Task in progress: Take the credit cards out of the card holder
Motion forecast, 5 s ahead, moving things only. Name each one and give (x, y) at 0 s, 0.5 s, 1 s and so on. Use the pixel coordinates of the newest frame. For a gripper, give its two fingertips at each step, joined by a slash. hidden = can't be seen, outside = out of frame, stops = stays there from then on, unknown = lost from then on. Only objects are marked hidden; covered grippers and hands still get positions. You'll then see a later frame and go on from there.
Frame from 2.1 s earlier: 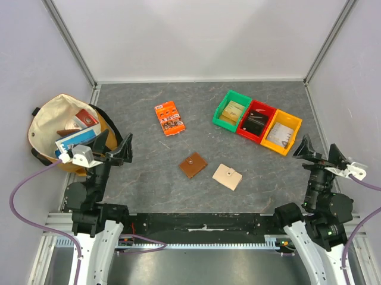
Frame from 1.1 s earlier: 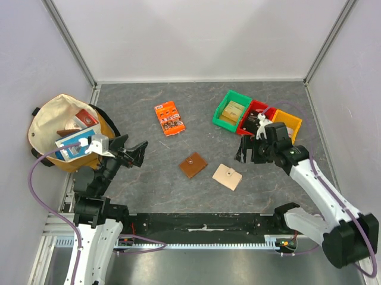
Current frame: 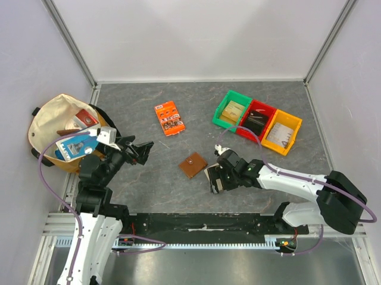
beige card holder: (216, 178) (217, 178) (217, 178) (217, 178) (218, 178) (216, 177) (208, 165) (205, 161) stops
brown leather wallet: (193, 165) (193, 165) (193, 165) (193, 165) (193, 164) hidden (181, 162) (174, 161) stops
robot's left gripper: (135, 136)/(152, 141) (149, 147)/(162, 145) (173, 170)/(188, 167) (188, 182)/(201, 179) (200, 181)/(211, 178) (204, 177)/(208, 176) (193, 157)/(198, 156) (181, 162)/(192, 162) (185, 163)/(197, 164) (186, 169)/(200, 171) (195, 162)/(211, 168)
robot's right gripper: (212, 190)/(229, 185) (217, 178)/(228, 175) (217, 174)/(223, 172) (220, 172)/(221, 172) (217, 173)/(217, 173) (220, 173)/(221, 173) (224, 172)/(228, 172) (210, 161)/(224, 161) (209, 159)/(222, 159) (219, 161)/(223, 161) (220, 164)/(220, 164)

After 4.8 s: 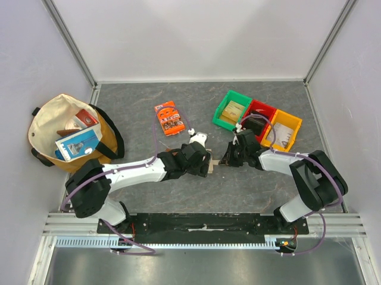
beige card holder: (205, 161) hidden hidden hidden (202, 167) (206, 177) (207, 179) (207, 178) stops
robot's left gripper: (192, 164)/(207, 169) (197, 162)/(214, 169) (194, 162)/(209, 169) (190, 153)/(201, 157) (186, 165)/(186, 165) (191, 179)/(191, 179) (192, 180)/(192, 180) (194, 178)/(194, 178) stops
robot's right gripper: (220, 163)/(220, 163) (220, 166)/(220, 166) (220, 167)/(220, 167) (220, 167)/(220, 167) (224, 171)/(224, 171) (226, 163)/(234, 164) (223, 162)/(225, 162) (220, 170)/(220, 170) (223, 168)/(224, 168) (213, 173)/(214, 173) (210, 165)/(224, 164)

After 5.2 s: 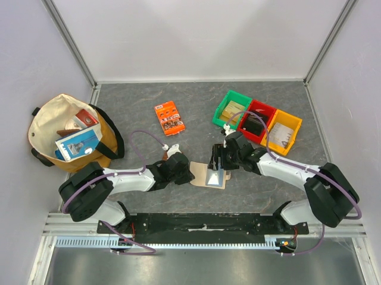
robot's left gripper: (193, 176)/(193, 176) (194, 176)/(194, 176) (187, 180)/(191, 178) (182, 179)/(186, 177) (194, 171)/(196, 170) (198, 174)/(199, 174) (195, 179)/(195, 179) stops
robot's right gripper: (209, 167)/(222, 166) (204, 169)/(213, 169) (192, 174)/(203, 173) (187, 174)/(198, 173) (194, 162)/(206, 160) (207, 165)/(220, 163) (208, 167)/(221, 166) (207, 169)/(217, 168) (203, 168)/(212, 167) (209, 166)/(220, 165) (209, 168)/(219, 166)

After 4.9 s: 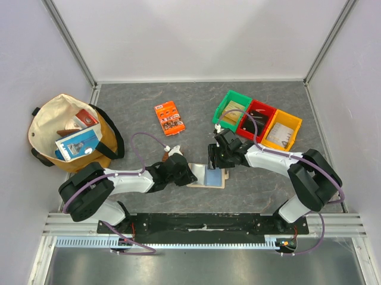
robot's left gripper: (196, 179)/(196, 179) (197, 179)/(197, 179) (192, 180)/(193, 180) (186, 176)/(187, 176) (195, 175)/(196, 175) (193, 181)/(194, 180) (193, 181)/(194, 180) (195, 180)/(195, 180) (198, 179)/(198, 179) (197, 179)/(198, 179) (192, 180)/(193, 180)
robot's right gripper: (209, 167)/(220, 166) (202, 170)/(211, 169) (190, 173)/(198, 173) (190, 166)/(201, 163) (208, 164)/(221, 162) (209, 170)/(219, 168) (206, 169)/(213, 168) (208, 168)/(217, 166) (206, 170)/(215, 169) (207, 170)/(216, 169) (210, 171)/(219, 169)

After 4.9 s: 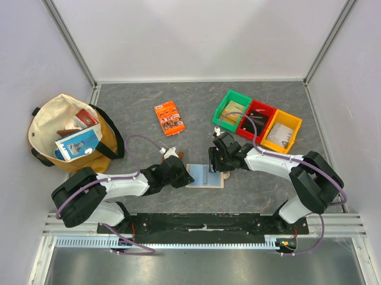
robot's left gripper: (192, 180)/(193, 180) (193, 180)/(194, 180) (191, 181)/(191, 181) (187, 179)/(188, 178) (189, 180)/(191, 179) (191, 179)/(192, 179) (192, 179)/(194, 179) (191, 181)/(192, 180) (184, 180)/(186, 180) (186, 176)/(187, 176) (189, 178)/(189, 178)
robot's right gripper: (210, 170)/(220, 169) (205, 172)/(213, 170) (191, 174)/(199, 172) (196, 163)/(208, 161) (208, 170)/(221, 168) (208, 171)/(218, 170) (203, 169)/(211, 168) (191, 169)/(197, 168) (187, 173)/(194, 172) (196, 171)/(202, 171) (198, 174)/(202, 173)

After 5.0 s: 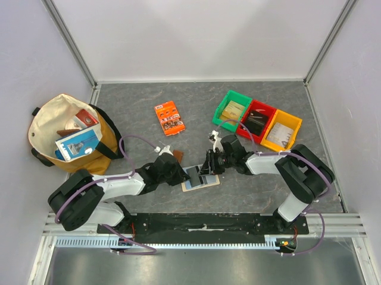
black credit card: (195, 176) (196, 176) (199, 174) (200, 174) (209, 170) (207, 155) hidden (188, 153) (185, 151) (190, 153) (189, 156)
robot's left gripper: (189, 178)/(189, 178) (189, 178)/(189, 178) (189, 178)/(189, 178) (189, 178)/(189, 178) (188, 179)/(188, 179) (181, 163)/(193, 157) (187, 157)/(198, 151) (187, 159)/(197, 152) (186, 156)/(194, 148) (193, 157)/(198, 152) (197, 157)/(197, 157)
robot's right gripper: (199, 174)/(202, 174) (200, 174)/(200, 174) (205, 172)/(205, 172) (202, 175)/(202, 175) (211, 171)/(211, 171) (211, 157)/(211, 157) (207, 160)/(207, 160) (207, 159)/(207, 159) (204, 161)/(204, 161) stops

